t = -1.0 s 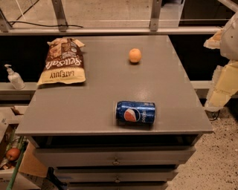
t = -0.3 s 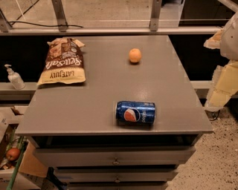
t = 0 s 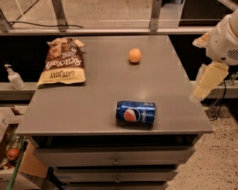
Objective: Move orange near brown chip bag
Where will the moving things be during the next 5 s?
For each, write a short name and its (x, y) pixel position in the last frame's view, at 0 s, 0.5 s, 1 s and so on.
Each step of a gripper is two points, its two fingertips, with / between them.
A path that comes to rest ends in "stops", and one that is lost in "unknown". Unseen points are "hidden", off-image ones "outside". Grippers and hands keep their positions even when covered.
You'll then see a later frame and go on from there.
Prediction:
orange: (135, 55) (135, 55) (135, 55) (135, 55) (135, 55) (135, 55) (135, 55) (135, 56) (133, 57) (128, 54) (117, 49)
robot gripper: (194, 99)/(194, 43) (178, 91)/(182, 41) (164, 81)/(172, 37) (155, 74)/(166, 37) (149, 70)/(162, 38) (141, 68)/(154, 40) (134, 67)/(146, 43) (130, 65)/(139, 47) (130, 62)/(134, 52) (125, 59)/(129, 50) (115, 55)/(118, 46)

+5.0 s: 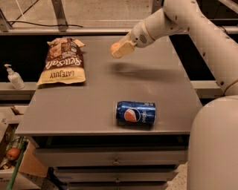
orange: (117, 49) (102, 50) (94, 57) (89, 65) (86, 69) (91, 71) (103, 75) (97, 72) (90, 69) (90, 72) (91, 74)
robot gripper: (115, 55)/(118, 46) (100, 56)/(103, 46) (91, 62)/(95, 52) (86, 71)/(90, 61) (84, 75)/(87, 65) (85, 77)/(89, 63) (86, 82)/(93, 55) (91, 81)/(98, 55) (95, 81)/(102, 55) (104, 79)/(111, 53) (110, 78)/(117, 52)

